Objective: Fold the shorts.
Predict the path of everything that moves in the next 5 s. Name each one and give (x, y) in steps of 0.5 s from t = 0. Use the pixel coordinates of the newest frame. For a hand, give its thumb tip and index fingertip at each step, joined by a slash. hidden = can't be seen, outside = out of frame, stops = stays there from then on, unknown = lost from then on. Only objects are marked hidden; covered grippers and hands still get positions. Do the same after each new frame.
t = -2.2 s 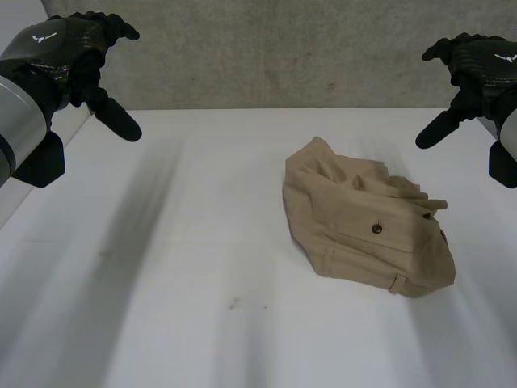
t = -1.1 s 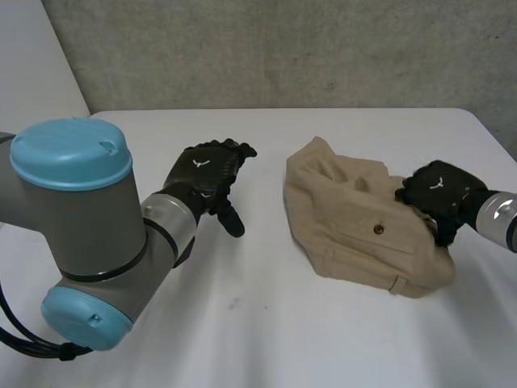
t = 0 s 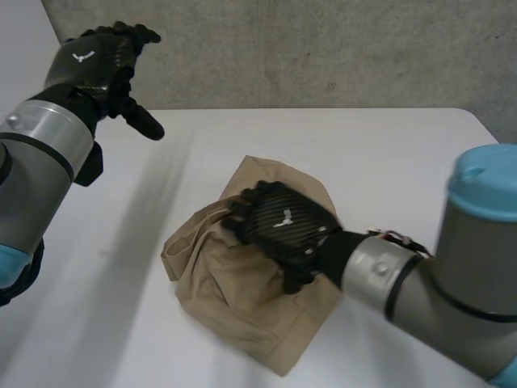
khaki shorts: (258, 262) (259, 262) (247, 252) (235, 249) (237, 259) (239, 254) (245, 242) (256, 229) (269, 231) (266, 214) (270, 194)
left black-gloved robot hand: (159, 135)/(158, 39) (254, 226)/(285, 155) (204, 203)/(220, 160) (142, 192)/(152, 144) (131, 235)/(153, 169) (124, 248)/(154, 190) (132, 254)/(162, 203) (157, 243)/(174, 215) (179, 237)/(189, 212) (174, 186)/(182, 162) (171, 196)/(177, 174)
right black-gloved robot hand: (291, 289)/(225, 224) (364, 298)/(321, 223) (358, 260)/(330, 206) (328, 251)/(306, 201) (274, 344)/(248, 276) (269, 356)/(246, 293) (305, 307)/(288, 264) (340, 253)/(326, 219) (355, 248)/(335, 206) (365, 196)/(350, 165) (367, 196)/(351, 167)

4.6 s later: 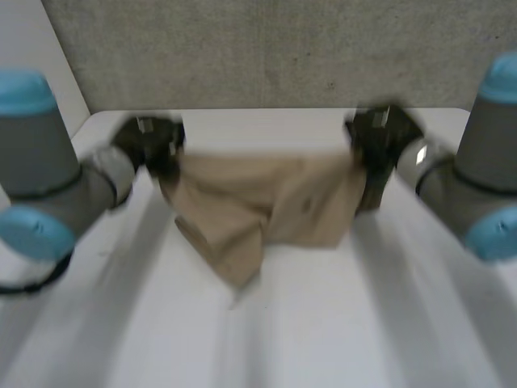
khaki shorts: (265, 209) (272, 190) (281, 195) (285, 204) (286, 204) (287, 205) (287, 203) (286, 222) (285, 147) (279, 77) (272, 194)
left black-gloved robot hand: (172, 174)/(179, 150) (171, 202)/(177, 180) (177, 255)/(194, 206) (175, 287)/(195, 233) (169, 273)/(183, 231) (169, 253)/(179, 221) (168, 246)/(178, 225) (164, 224)/(174, 206) (162, 208)/(171, 192) outside (170, 260)/(181, 237)
right black-gloved robot hand: (368, 182)/(355, 154) (366, 199)/(351, 171) (368, 238)/(352, 210) (370, 258)/(355, 231) (369, 259)/(353, 233) (366, 262)/(349, 236) (368, 255)/(351, 230) (378, 226)/(359, 203) (385, 208)/(364, 186) outside (364, 237)/(345, 212)

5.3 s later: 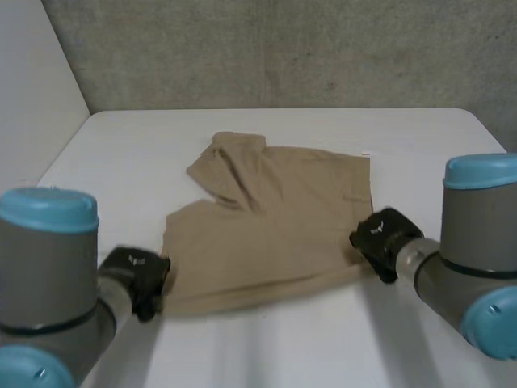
khaki shorts: (271, 226) (274, 276) (271, 276) (270, 276) (269, 274) (267, 272) (269, 258) (272, 237) (276, 216) (283, 192) (286, 196)
left black-gloved robot hand: (148, 315)/(163, 291) (176, 305)/(204, 242) (217, 206)/(233, 174) (202, 216)/(216, 184) (177, 232)/(195, 183) (152, 248)/(174, 182) (155, 238)/(175, 177) (175, 211)/(191, 169) (196, 184)/(206, 162) (216, 164)/(227, 129) (198, 160)/(206, 92)
right black-gloved robot hand: (387, 278)/(360, 249) (408, 332)/(375, 301) (401, 320)/(371, 289) (401, 317)/(372, 285) (399, 306)/(372, 275) (397, 295)/(372, 264) (392, 269)/(370, 239) (386, 232)/(367, 205) (379, 195)/(364, 170) (355, 171)/(343, 137) (378, 177)/(364, 112)

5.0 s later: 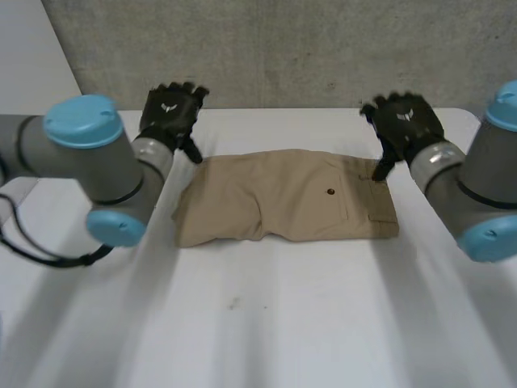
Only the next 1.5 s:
khaki shorts: (286, 196) (286, 196) (281, 198) (275, 200)
left black-gloved robot hand: (198, 160)/(206, 92) (193, 238)/(198, 187) (189, 204)/(193, 142) (186, 170)/(188, 96)
right black-gloved robot hand: (378, 177)/(364, 112) (384, 237)/(372, 197) (332, 241)/(306, 202) (279, 244)/(240, 207)

